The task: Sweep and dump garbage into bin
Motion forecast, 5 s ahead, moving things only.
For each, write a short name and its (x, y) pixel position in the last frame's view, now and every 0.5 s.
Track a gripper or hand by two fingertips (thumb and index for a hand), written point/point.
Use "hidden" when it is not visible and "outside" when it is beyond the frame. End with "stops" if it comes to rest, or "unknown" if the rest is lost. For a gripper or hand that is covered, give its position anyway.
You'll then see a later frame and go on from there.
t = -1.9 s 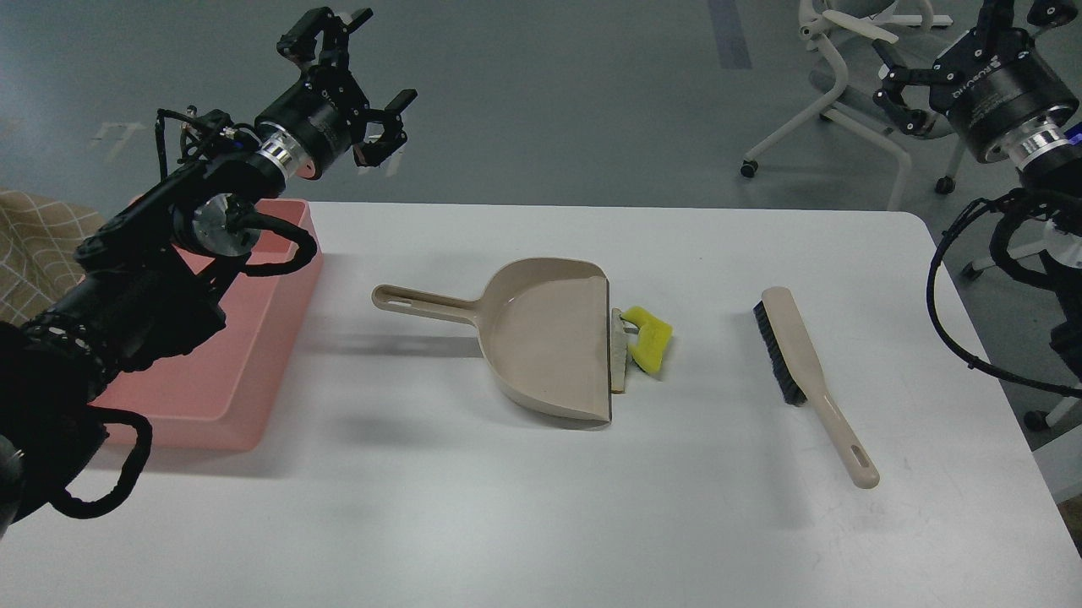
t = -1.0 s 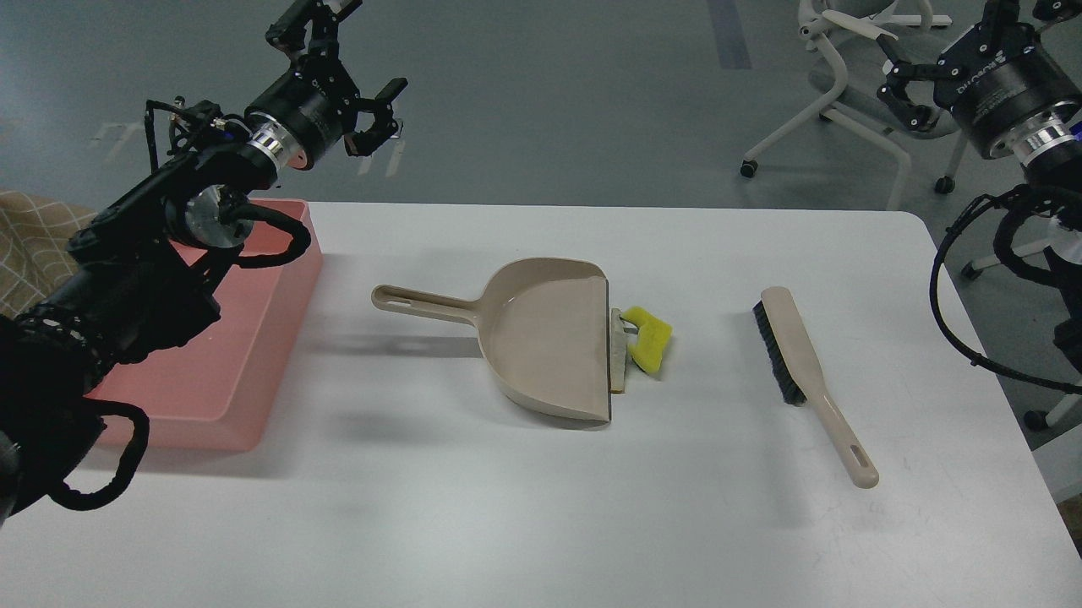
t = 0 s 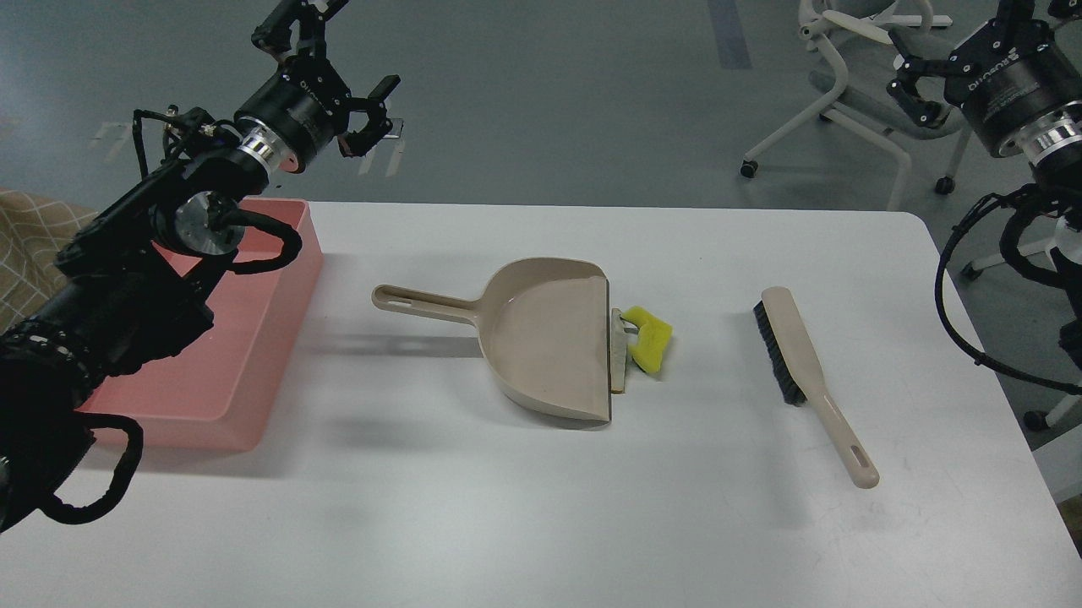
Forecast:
robot's left gripper: (336, 1)/(385, 74) (355, 11)/(402, 85) (326, 71)/(353, 142) (319, 156)/(335, 224) (371, 270)/(369, 324) (398, 288)/(397, 339) (402, 273)/(403, 323) (406, 264)/(406, 314) (421, 263)/(420, 309) (423, 264)/(423, 300) (426, 271)/(426, 296)
robot's right gripper: outside/(901, 28) outside/(906, 33) outside/(915, 41) outside/(925, 45) outside/(929, 45) outside/(940, 43) outside/(947, 43) outside/(953, 42) stops

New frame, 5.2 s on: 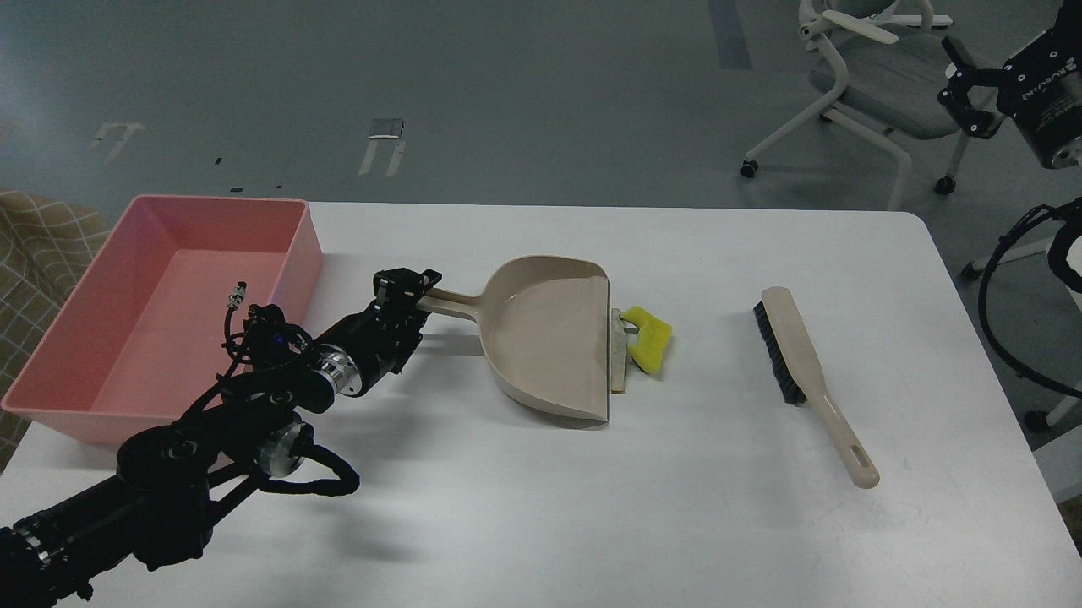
beige dustpan: (534, 331) (539, 297) (548, 289) (556, 287) (555, 295) (548, 304) (546, 329) (548, 336) stops
yellow sponge piece: (649, 338) (683, 316) (689, 310) stops
triangular bread slice: (620, 350) (634, 339) (644, 339) (653, 338) stops
robot's left gripper: (426, 271)/(426, 293) (426, 273)/(426, 288) (434, 269)/(433, 280) (443, 251)/(440, 261) (436, 246)/(433, 255) (437, 256)/(434, 264) (434, 279)/(430, 286) (439, 285)/(436, 292) (447, 286)/(443, 293) (447, 289)/(443, 296) (439, 294)/(436, 301)
robot's right gripper: outside/(955, 37) outside/(954, 37) outside/(954, 37) outside/(999, 36) outside/(1076, 65) (1014, 96)/(1050, 144) (928, 233)/(988, 262) (863, 334)/(927, 352) (823, 364)/(884, 382) (821, 374)/(885, 390) (810, 379)/(861, 391)

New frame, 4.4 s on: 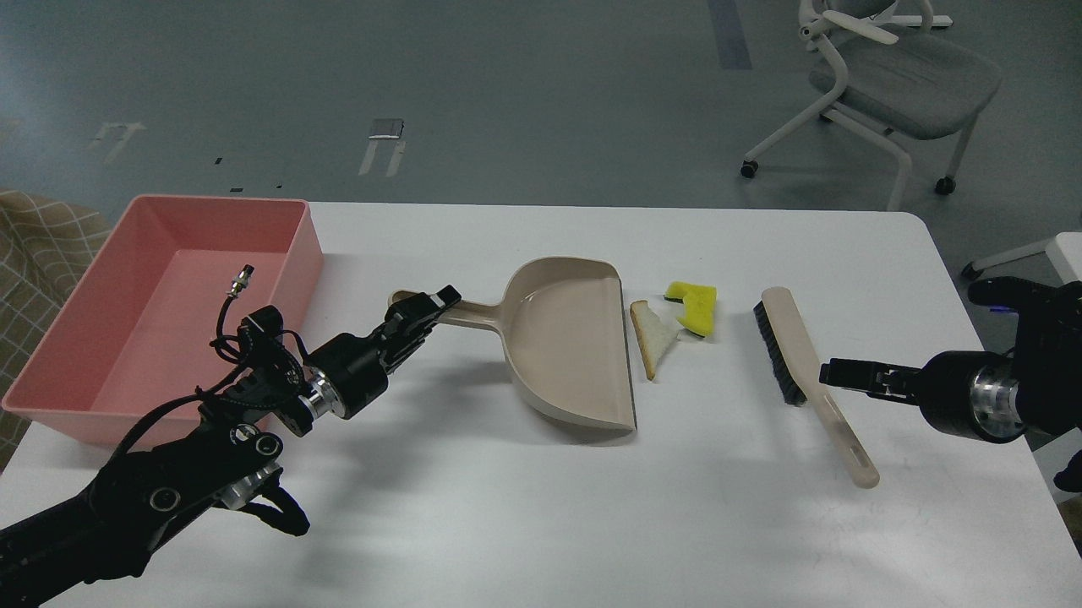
beige hand brush with black bristles: (806, 373) (806, 373) (806, 373) (806, 373) (806, 373) (807, 374) (808, 375) (789, 365) (764, 351) (723, 346) (634, 356)
yellow sponge piece: (693, 307) (693, 307) (693, 307) (693, 307) (693, 307) (693, 307) (693, 307) (692, 308) (690, 309) (669, 312) (585, 312)
triangular bread slice: (653, 338) (653, 338) (653, 338) (653, 338) (653, 338) (653, 338) (653, 338) (653, 338) (653, 338) (641, 341) (582, 350)
robot's right gripper: (822, 373)/(886, 389) (810, 378)/(862, 391) (796, 396)/(847, 407) (797, 401)/(841, 411) (806, 406)/(830, 411) (806, 408)/(828, 412) (805, 415)/(828, 420) (818, 416)/(818, 416) (811, 378)/(811, 378) (738, 386)/(738, 386) (644, 397)/(644, 397)

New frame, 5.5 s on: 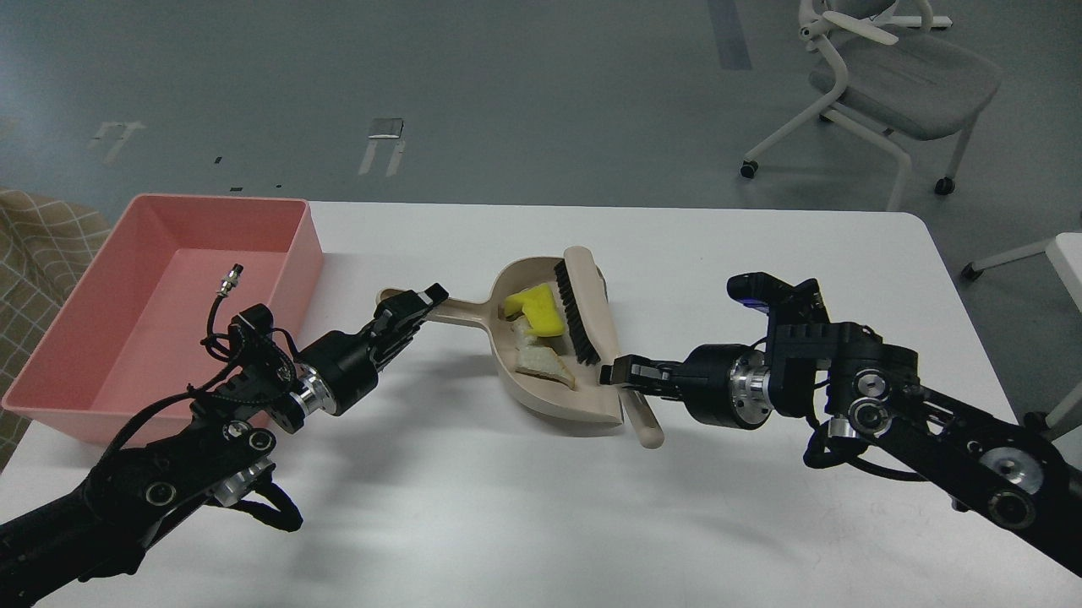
beige dustpan: (541, 336) (541, 334) (548, 323) (547, 321) (545, 320) (543, 319) (539, 317) (537, 310) (533, 299) (513, 250) (469, 219)
beige hand brush with black bristles: (598, 333) (693, 299) (824, 307) (871, 354) (881, 374) (870, 370) (859, 373) stops
yellow sponge piece: (536, 309) (556, 316) (565, 306) (565, 304) (564, 304) (562, 303) (560, 302) (559, 295) (558, 286) (541, 241) (505, 217)
triangular bread slice: (541, 356) (539, 353) (548, 343) (547, 342) (546, 341) (544, 340) (541, 339) (539, 332) (536, 321) (516, 275) (476, 250)
robot's left gripper: (434, 286)/(430, 294) (433, 286)/(430, 294) (436, 279)/(433, 288) (434, 278)/(431, 286) (433, 277)/(430, 286) (431, 275)/(428, 284) (429, 274)/(426, 283) (431, 272)/(428, 281) (418, 258)/(415, 267) (384, 217)/(383, 227) (320, 184)/(322, 196)
robot's right gripper: (603, 380)/(603, 380) (700, 343)/(700, 343) (828, 350)/(828, 350) (889, 400)/(889, 400) (884, 410)/(884, 410) (860, 408)/(877, 415) (858, 397)/(892, 411) (875, 312)/(933, 347) (882, 151)/(901, 215) (857, 78)/(805, 156) (881, 117)/(818, 185)

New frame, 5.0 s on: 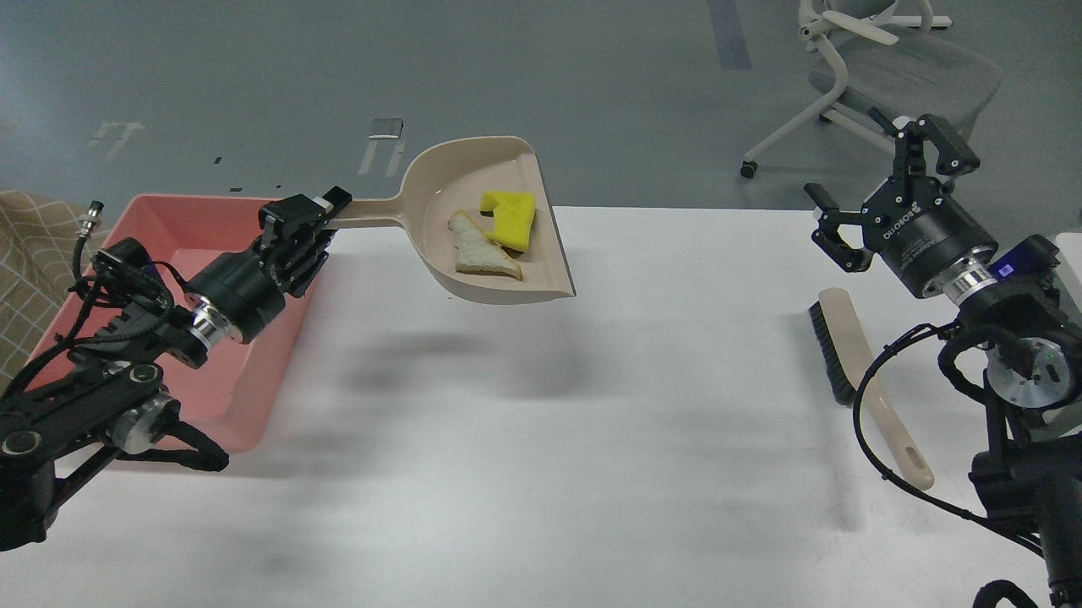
beige dustpan: (473, 220) (358, 212) (237, 218) (145, 240) (112, 268) (71, 264) (44, 223) (62, 90) (236, 95) (417, 163) (501, 241)
yellow sponge piece: (509, 218) (396, 206) (277, 210) (191, 233) (173, 268) (205, 303) (234, 335) stops
triangular bread slice: (480, 250) (371, 243) (254, 250) (164, 271) (135, 298) (131, 305) (211, 329) (215, 349) stops
grey wheeled office chair: (884, 84) (884, 84) (884, 84) (886, 84) (892, 82) (904, 73) (903, 65) stops
human hand: outside (1067, 187)/(1045, 182) (958, 158)/(928, 148) (927, 138)/(896, 129) (941, 135)/(916, 126) (995, 137)/(974, 130) outside outside outside outside outside
robot's left gripper: (325, 185)/(326, 197) (197, 204)/(203, 217) (74, 218)/(83, 233) outside outside outside outside outside (8, 35)/(16, 54) (269, 112)/(271, 127) (382, 211)/(380, 222)
robot's right gripper: (879, 116)/(817, 183) (886, 132)/(825, 198) (890, 137)/(828, 203) (901, 134)/(839, 200) (908, 133)/(844, 199) (923, 138)/(857, 203) (926, 136)/(858, 201) (939, 138)/(868, 201) (968, 98)/(892, 164) (996, 14)/(910, 84) outside/(922, 46)

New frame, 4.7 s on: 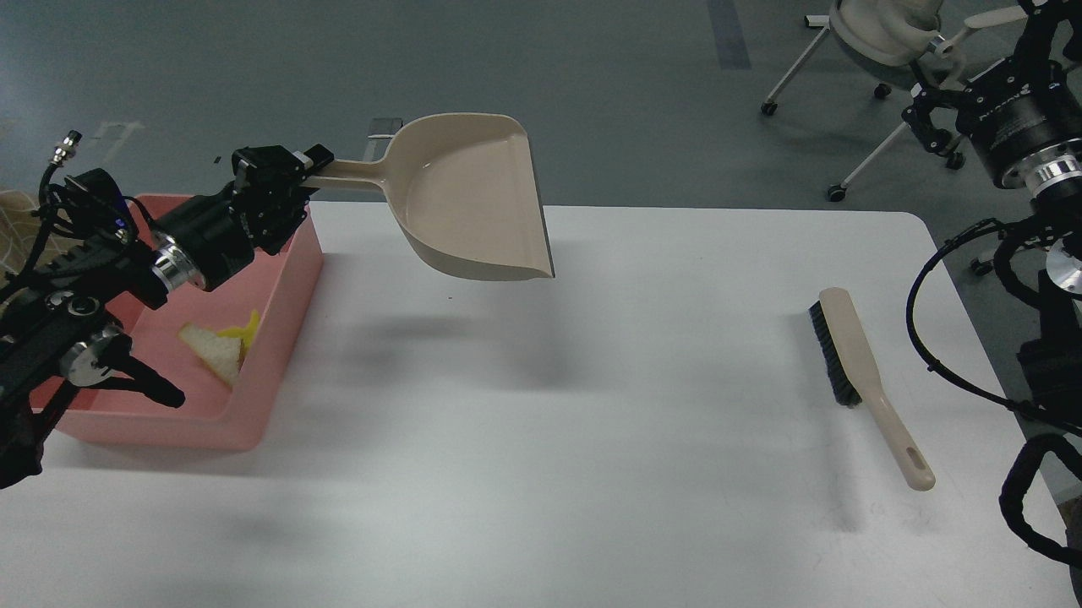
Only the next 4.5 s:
beige dustpan: (453, 194) (529, 268) (575, 316) (576, 325) (571, 330) stops
robot's left gripper: (319, 150)/(319, 163) (419, 240)/(416, 251) (469, 270)/(465, 281) (471, 273)/(463, 295) (456, 271)/(441, 305) (414, 271)/(397, 305) (365, 185)/(345, 221) outside/(307, 38) (340, 0)/(388, 61) (342, 17)/(402, 72)
robot's right gripper: outside/(923, 56) outside/(924, 47) outside/(927, 59) outside/(926, 65) (1022, 9)/(930, 74) (1020, 28)/(930, 91) (1025, 48)/(936, 109) outside/(1022, 9) outside/(874, 4) outside/(778, 46)

